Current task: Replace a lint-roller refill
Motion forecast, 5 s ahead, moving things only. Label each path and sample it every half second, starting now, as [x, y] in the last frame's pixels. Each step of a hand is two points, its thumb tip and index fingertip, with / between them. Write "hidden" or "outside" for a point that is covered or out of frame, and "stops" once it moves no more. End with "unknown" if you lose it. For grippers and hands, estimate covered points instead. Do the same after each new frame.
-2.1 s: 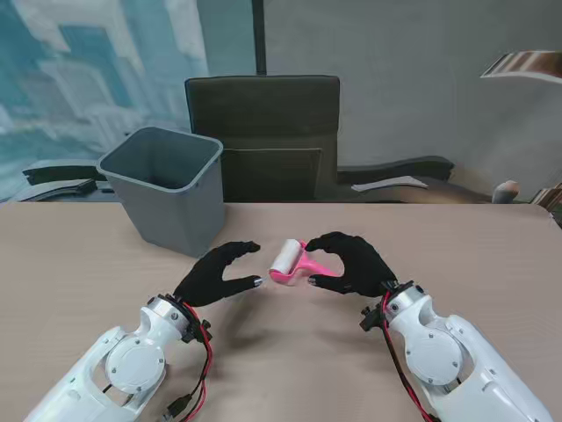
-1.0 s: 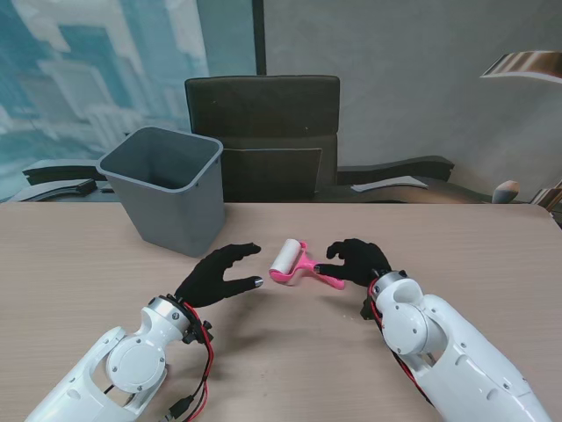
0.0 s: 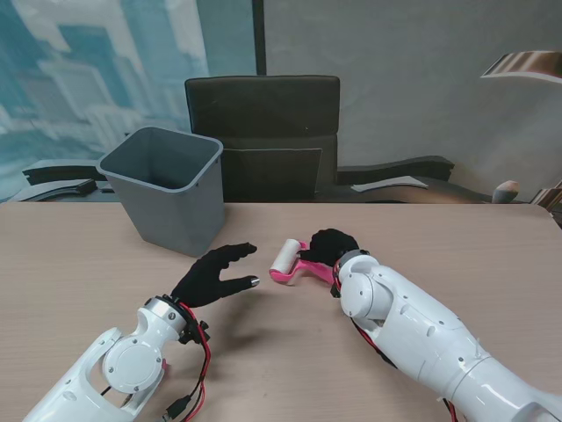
pink lint-roller handle: [306, 267] [310, 264] [315, 268] [309, 259] [297, 256] [284, 262] [280, 266] [277, 266] [275, 264] [274, 258] [271, 255]
white lint roll with pink ends: [286, 258] [289, 261] [296, 268] [287, 261] [273, 260] [259, 266] [256, 271] [253, 272] [252, 270] [254, 266] [256, 266]
left hand: [258, 281]/[256, 249] [257, 281]/[255, 249] [257, 281]/[255, 249] [262, 278]/[260, 251] [267, 277]/[262, 254] [270, 279]/[259, 258] [269, 281]/[258, 261] [268, 283]/[255, 259] [267, 284]/[253, 255] [268, 283]/[256, 252] [270, 284]/[257, 251]
right hand: [298, 255]/[312, 250] [301, 253]/[306, 245] [302, 255]/[302, 246] [296, 248]/[291, 233] [285, 247]/[276, 227] [271, 252]/[261, 233] [267, 257]/[255, 238] [265, 257]/[253, 240] [263, 253]/[254, 239] [270, 251]/[258, 235] [272, 252]/[263, 231]

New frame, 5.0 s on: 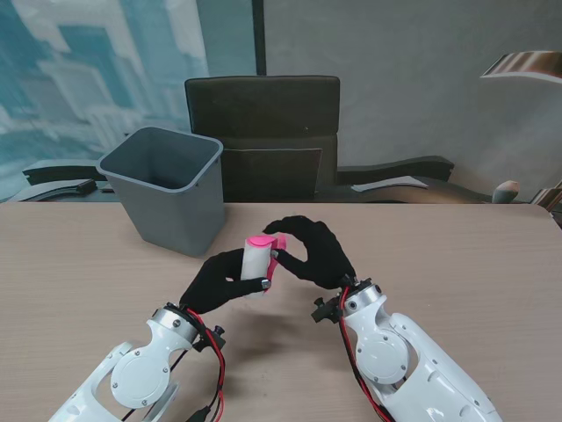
pink lint-roller handle: [271, 255] [272, 257] [274, 260] [277, 262] [285, 266] [297, 270] [316, 276] stops
white lint roll with pink ends: [256, 266] [258, 270] [260, 273] [259, 273] [258, 273] [257, 272] [238, 248] [209, 191] [185, 144] hidden hidden
left hand: [270, 284]/[257, 251] [272, 288]/[259, 255] [275, 291]/[261, 258] [276, 291]/[261, 257] [276, 293]/[260, 258] [276, 294]/[256, 258] [257, 272]/[232, 236] [228, 214]/[201, 177] [200, 166]/[179, 129] [182, 169]/[173, 137] [168, 198]/[172, 170]
right hand: [272, 252]/[263, 231] [275, 251]/[261, 228] [276, 250]/[255, 228] [275, 249]/[257, 235] [274, 251]/[271, 241] [274, 257]/[274, 246] [274, 265]/[287, 255] [275, 266]/[287, 258] stops

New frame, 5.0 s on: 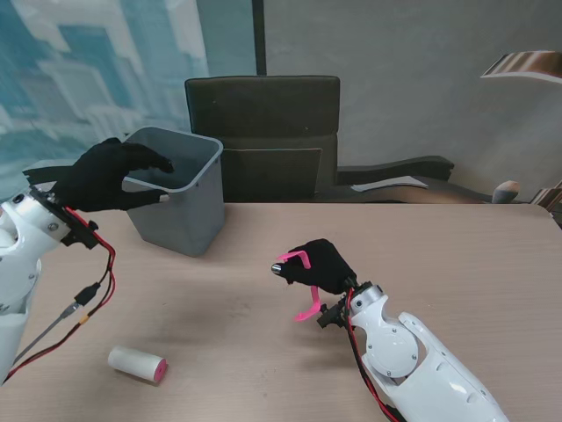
white lint roll with pink ends: [138, 363] [138, 363] [138, 363] [138, 363] [138, 363] [138, 363] [144, 359] [151, 354] [188, 314] [231, 266] [255, 263]
left hand: [168, 198]/[172, 170] [162, 343]/[172, 309] [138, 377]/[156, 338] [136, 383]/[154, 346] [139, 381]/[157, 348] [143, 378]/[162, 349] [152, 377]/[167, 344] [164, 376]/[173, 338] [204, 330]/[200, 291] [249, 275]/[229, 236] [271, 263]/[247, 232]
right hand: [272, 268]/[284, 259] [269, 273]/[281, 264] [264, 277]/[277, 268] [263, 278]/[276, 269] [264, 278]/[276, 269] [264, 278]/[277, 269] [266, 279]/[278, 269] [267, 280]/[280, 269] [278, 266]/[284, 270] [290, 245]/[287, 272] [281, 246]/[281, 269]

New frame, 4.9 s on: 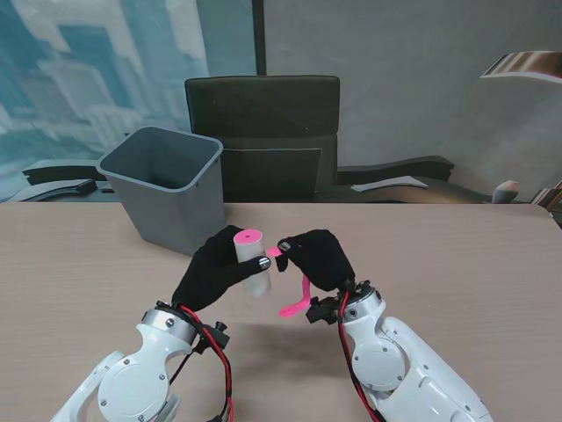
white lint roll with pink ends: [253, 262] [266, 269] [271, 275] stops
left hand: [269, 262]/[245, 231] [281, 266]/[256, 237] [285, 268]/[260, 242] [288, 268]/[262, 243] [290, 271]/[265, 245] [288, 272]/[263, 244] [289, 272]/[263, 243] stops
right hand: [281, 246]/[281, 270] [284, 244]/[284, 266] [280, 245]/[284, 263] [278, 245]/[284, 261] [273, 251]/[283, 255] [270, 258]/[282, 250] [268, 254]/[282, 248] [269, 250]/[284, 249] [274, 242]/[285, 254] [277, 237]/[285, 258] [277, 237]/[284, 258]

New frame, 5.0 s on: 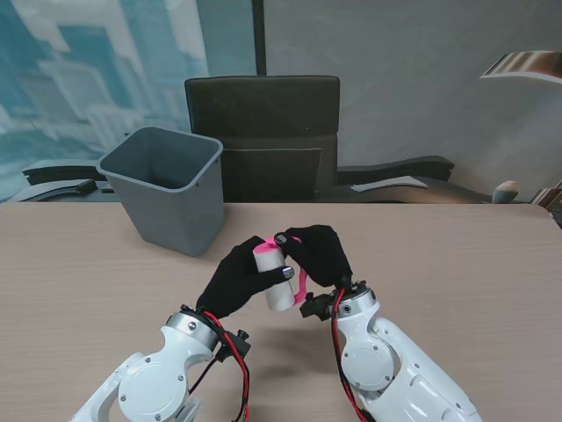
pink lint-roller handle: [301, 266] [299, 266] [297, 266] [292, 265] [287, 265] [286, 264] [286, 263] [284, 265] [285, 274] [289, 271] [293, 265]
white lint roll with pink ends: [274, 277] [272, 276] [270, 275] [264, 272] [259, 267] [256, 265] [255, 264] [255, 265] [255, 265] [260, 265] [265, 265]
left hand: [293, 273]/[264, 240] [292, 273]/[263, 240] [291, 273]/[263, 239] [287, 273]/[262, 238] [281, 281]/[266, 242] [278, 283]/[267, 242] [278, 282]/[266, 241] [278, 283]/[266, 243] [278, 283]/[266, 242] [282, 279]/[268, 239] [288, 274]/[271, 235]
right hand: [277, 237]/[284, 258] [275, 238]/[284, 257] [273, 240]/[282, 254] [272, 243]/[278, 247] [282, 243]/[279, 237] [283, 247]/[278, 237] [279, 253]/[274, 244] [275, 253]/[270, 245] [279, 257]/[274, 242] [294, 264]/[283, 237] [302, 274]/[283, 237]

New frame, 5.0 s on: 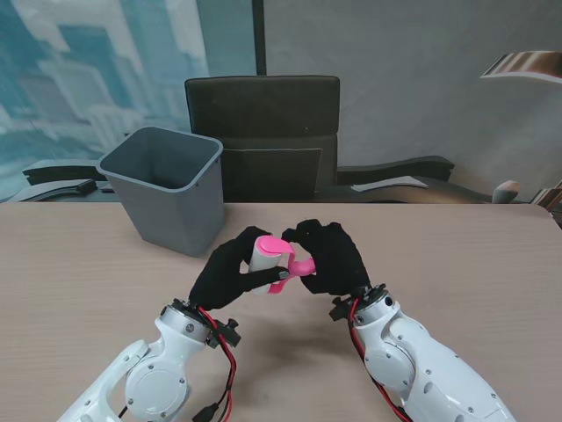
pink lint-roller handle: [293, 265] [297, 266] [310, 266] [328, 291] [342, 302] [368, 295] [385, 290] [355, 298] [346, 300] [379, 297] [386, 298]
white lint roll with pink ends: [265, 265] [270, 267] [281, 272] [305, 302] [322, 315] [349, 308] [366, 302] [338, 311] [329, 314] [363, 309] [369, 310]
left hand: [288, 274]/[271, 235] [294, 277]/[277, 238] [278, 274]/[276, 228] [263, 285]/[266, 242] [254, 289]/[259, 248] [251, 289]/[256, 250] [251, 289]/[255, 251] [252, 289]/[257, 252] stops
right hand: [302, 274]/[283, 237] [300, 274]/[291, 243] [314, 275]/[306, 249] [332, 298]/[321, 278] [346, 308]/[333, 291] [374, 302]/[362, 284] [394, 298]/[381, 279] [364, 304]/[350, 285] [355, 305]/[340, 287] [390, 304]/[375, 284] [397, 306]/[382, 285]

